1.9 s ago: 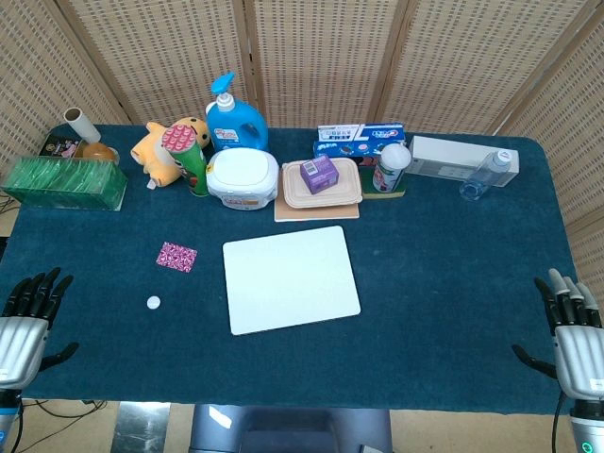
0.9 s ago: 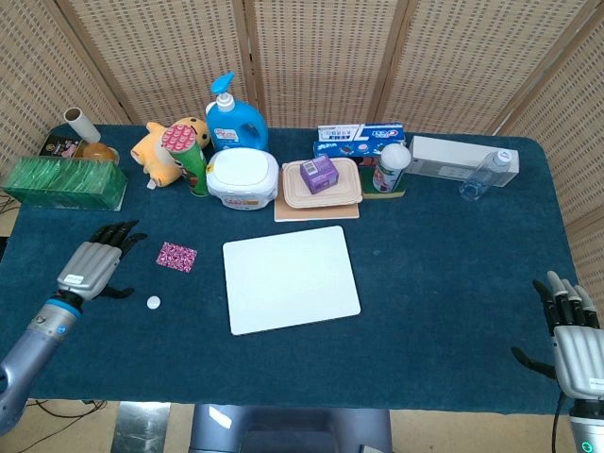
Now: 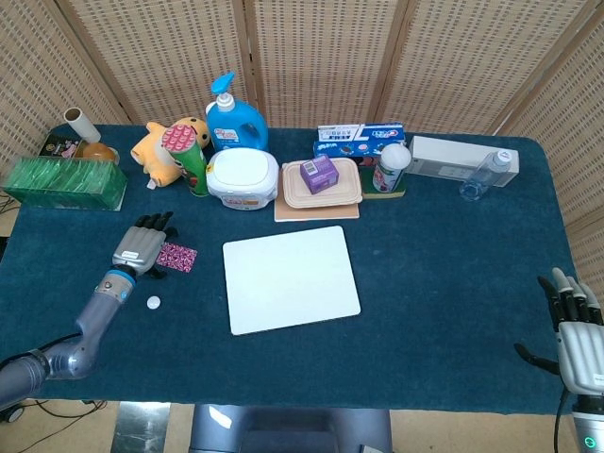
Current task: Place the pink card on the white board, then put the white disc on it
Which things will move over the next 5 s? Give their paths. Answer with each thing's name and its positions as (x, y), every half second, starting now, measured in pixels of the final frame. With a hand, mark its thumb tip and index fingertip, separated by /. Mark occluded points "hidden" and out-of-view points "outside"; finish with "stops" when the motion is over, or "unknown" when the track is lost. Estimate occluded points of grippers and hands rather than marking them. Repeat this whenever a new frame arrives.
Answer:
pink patterned card: (176, 257) (176, 257) (176, 257) (176, 257) (176, 257) (176, 257) (176, 257) (179, 257) (189, 257) (230, 260) (279, 275)
left robot hand: (166, 275)/(176, 235) (168, 274)/(178, 236) (172, 275)/(181, 238) (172, 275)/(181, 239) (172, 273)/(180, 241) (171, 272)/(179, 242) (171, 272)/(179, 243) (173, 271)/(181, 242) (180, 271)/(190, 241) (220, 274)/(233, 243) (270, 287)/(281, 259)

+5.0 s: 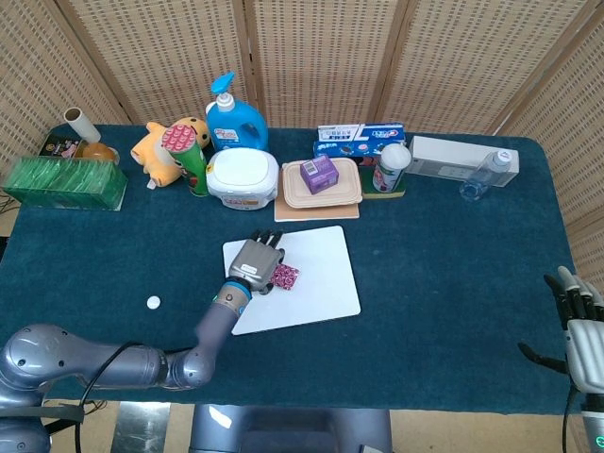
small white disc: (154, 302) (154, 302) (154, 302) (154, 302) (154, 302) (154, 302) (155, 302) (189, 291) (257, 282) (276, 281) (280, 283)
left robot hand: (270, 287)/(281, 259) (270, 293)/(294, 237) (208, 296)/(227, 239) (162, 310)/(173, 279) (154, 312)/(161, 286) (153, 312)/(157, 291) (154, 311)/(158, 293) (185, 301)/(192, 281) (254, 292)/(261, 275) (273, 291)/(280, 273) (276, 296)/(296, 241)

